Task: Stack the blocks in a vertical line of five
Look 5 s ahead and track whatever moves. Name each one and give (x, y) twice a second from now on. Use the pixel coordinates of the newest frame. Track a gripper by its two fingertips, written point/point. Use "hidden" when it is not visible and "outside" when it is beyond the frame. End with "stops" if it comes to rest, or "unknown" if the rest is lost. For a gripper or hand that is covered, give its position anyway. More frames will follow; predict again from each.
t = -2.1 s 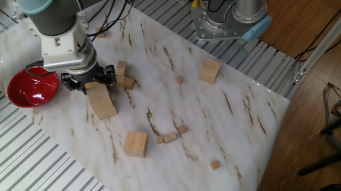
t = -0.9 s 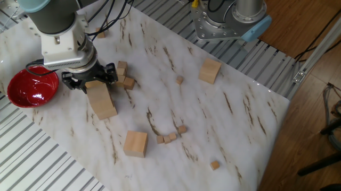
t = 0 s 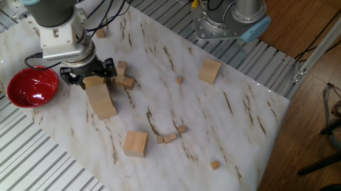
gripper: (110, 82)/(87, 87) (107, 79)/(81, 84) (104, 75)/(77, 80) (101, 73)/(74, 78) (97, 67)/(71, 72) (100, 70)/(76, 74) (101, 69)/(80, 72) (100, 66)/(78, 69) (99, 65)/(78, 69) (102, 70)/(79, 73) (104, 80)/(80, 81)

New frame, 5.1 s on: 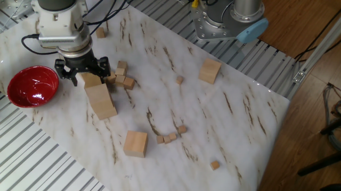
large wooden cube: (95, 85) (95, 85) (95, 85) (95, 85) (95, 85) (95, 85) (93, 84) (93, 82) (91, 75) (89, 69) (87, 64)
gripper: (103, 82)/(79, 83) (103, 85)/(78, 86) (104, 82)/(78, 83) (106, 81)/(81, 82) (107, 83)/(82, 84) (105, 86)/(83, 86) (104, 86)/(88, 86) (103, 82)/(90, 82) (98, 77)/(84, 76) (96, 71)/(81, 71) (97, 64)/(83, 63)

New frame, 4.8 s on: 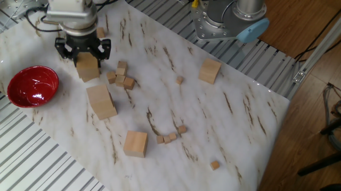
large wooden cube: (87, 65) (86, 61) (84, 57) (83, 55) (85, 54) (93, 50) (96, 56) (94, 63) (94, 68) (94, 74) (96, 81)
gripper: (97, 66)/(82, 66) (97, 61)/(82, 60) (92, 57)/(78, 56) (91, 56)/(78, 55) (92, 55)/(79, 55) (102, 49)/(89, 48) (105, 55)/(93, 54) (101, 63)/(90, 63) (101, 68)/(90, 68) (101, 73)/(89, 72) (102, 80)/(91, 80)

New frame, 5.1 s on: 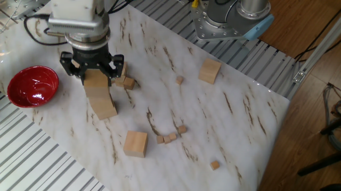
large wooden cube: (96, 83) (99, 86) (98, 88) (95, 92) (93, 94) (90, 95) (86, 95) (88, 93) (90, 89) stops
gripper: (103, 82)/(92, 81) (106, 85)/(96, 86) (104, 85)/(91, 87) (104, 88)/(89, 90) (102, 93)/(87, 94) (98, 92)/(84, 93) (90, 93)/(77, 94) (97, 91)/(85, 92) (98, 87)/(86, 88) stops

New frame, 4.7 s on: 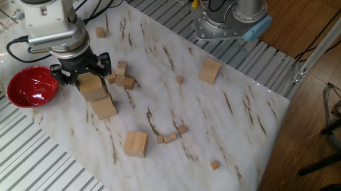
gripper: (100, 84)/(88, 87) (100, 87)/(88, 90) (99, 88)/(87, 91) (101, 86)/(89, 90) (102, 85)/(90, 89) (102, 86)/(90, 90) (103, 85)/(89, 89) (105, 85)/(89, 91) (105, 85)/(89, 90) (107, 83)/(88, 90) (111, 81)/(85, 90)

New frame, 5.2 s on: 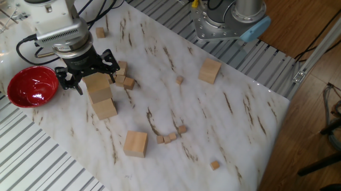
gripper: (113, 80)/(83, 91) (114, 80)/(85, 91) (112, 78)/(82, 89) (111, 75)/(80, 85) (108, 75)/(82, 82) (91, 72)/(91, 72) (81, 72)/(80, 72) (72, 83)/(71, 83) (75, 81)/(75, 81) (78, 80)/(78, 80) (80, 80)/(80, 80)

